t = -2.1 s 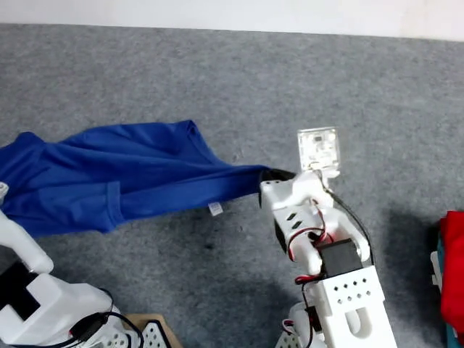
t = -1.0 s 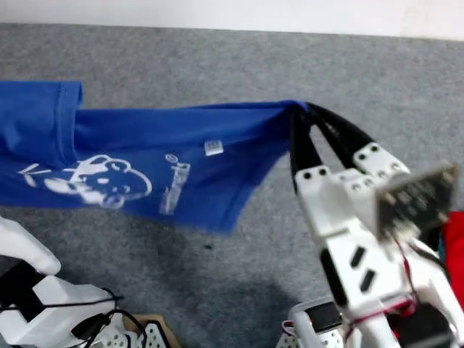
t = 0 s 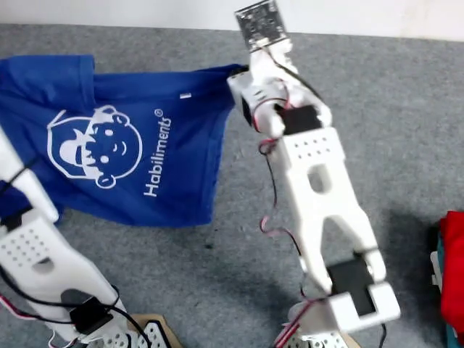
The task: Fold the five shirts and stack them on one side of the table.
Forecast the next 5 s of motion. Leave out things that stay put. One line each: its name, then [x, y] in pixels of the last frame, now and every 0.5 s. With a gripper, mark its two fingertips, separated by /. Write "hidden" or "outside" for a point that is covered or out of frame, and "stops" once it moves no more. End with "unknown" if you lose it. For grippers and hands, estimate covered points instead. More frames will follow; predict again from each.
blue printed T-shirt: [102, 145] [100, 157] stops
left gripper: outside [14, 120]/[9, 123] outside outside outside [6, 171]/[0, 189] [15, 210]/[0, 222] [6, 215]/[0, 225] outside outside outside
right gripper: [232, 74]/[239, 70] [225, 112]/[232, 109] [222, 123]/[232, 118] [218, 158]/[231, 149] [212, 206]/[229, 193] [207, 216]/[224, 201] [207, 216]/[224, 201] [206, 217]/[224, 202] [206, 221]/[222, 206] [205, 225]/[221, 211] [203, 232]/[219, 219]

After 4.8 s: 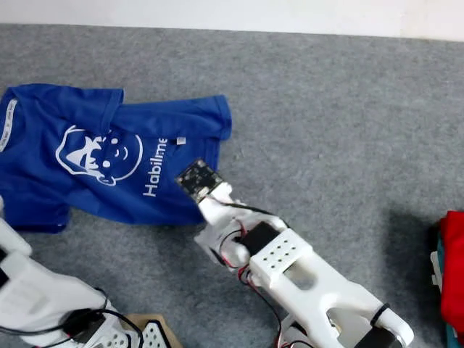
right gripper: [204, 228]/[220, 214] [202, 239]/[218, 226] [193, 234]/[203, 225] [193, 208]/[202, 200] [194, 181]/[200, 175] [202, 172]/[209, 166] [205, 189]/[215, 180] [194, 192]/[207, 183] [188, 197]/[201, 187] [188, 197]/[199, 189] [187, 192]/[194, 186]

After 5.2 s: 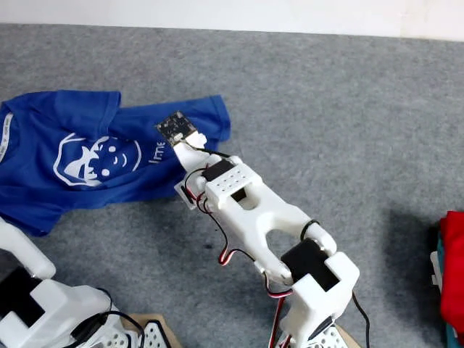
blue printed T-shirt: [99, 153] [99, 153] [99, 153] [99, 153] [93, 150] [97, 160] [115, 174] [138, 185] [129, 183] [112, 167] [113, 140]
right gripper: [186, 189]/[192, 183] [193, 181]/[203, 173] [184, 187]/[194, 179] [186, 192]/[193, 187] [195, 173]/[201, 168] [223, 159]/[230, 154] [261, 146]/[272, 138] [299, 128]/[316, 115] [306, 95]/[325, 84] [281, 52]/[299, 43] [250, 44]/[263, 37]

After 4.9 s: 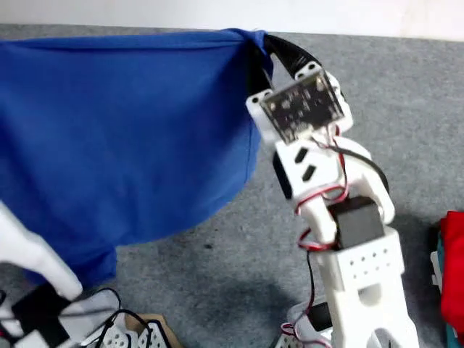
blue printed T-shirt: [109, 141] [130, 134] [138, 159] [132, 171] [134, 176] [136, 180] [136, 183] stops
left gripper: outside outside [3, 104]/[0, 109] [32, 164]/[26, 167] [39, 196]/[33, 199] [38, 222]/[33, 225] [33, 236]/[27, 238] [41, 234]/[27, 242] [57, 222]/[25, 243] [54, 227]/[20, 249] [65, 243]/[36, 260]
right gripper: [251, 43]/[265, 36] [245, 46]/[256, 38] [238, 83]/[246, 77] [236, 130]/[244, 125] [236, 156]/[244, 151] [237, 178]/[244, 172] [240, 187]/[247, 181] [244, 191]/[261, 178] [250, 201]/[289, 173] [238, 202]/[276, 170] [214, 228]/[247, 191]

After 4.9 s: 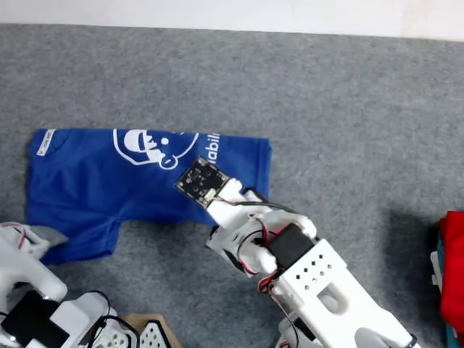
left gripper: [68, 239]/[33, 260] [54, 257]/[47, 260] [53, 246]/[46, 249] [57, 229]/[50, 232] [57, 205]/[51, 208] [56, 187]/[49, 190] [72, 158]/[48, 187] [48, 165]/[22, 196] [53, 195]/[35, 214] [68, 228]/[60, 234] [72, 233]/[66, 236]
right gripper: [215, 228]/[247, 191] [212, 228]/[244, 192] [215, 236]/[247, 199] [215, 239]/[248, 202] [215, 239]/[248, 202] [216, 242]/[248, 206] [215, 245]/[246, 208] stops

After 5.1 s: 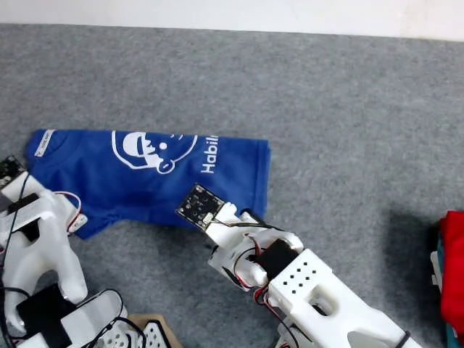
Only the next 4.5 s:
left gripper: [72, 233]/[66, 236] [77, 217]/[70, 220] [81, 222]/[74, 225] [85, 227]/[78, 231] [88, 232]/[81, 236] [89, 220]/[82, 224] [89, 209]/[82, 212] [90, 197]/[83, 200] [91, 188]/[82, 192] [93, 178]/[81, 184]

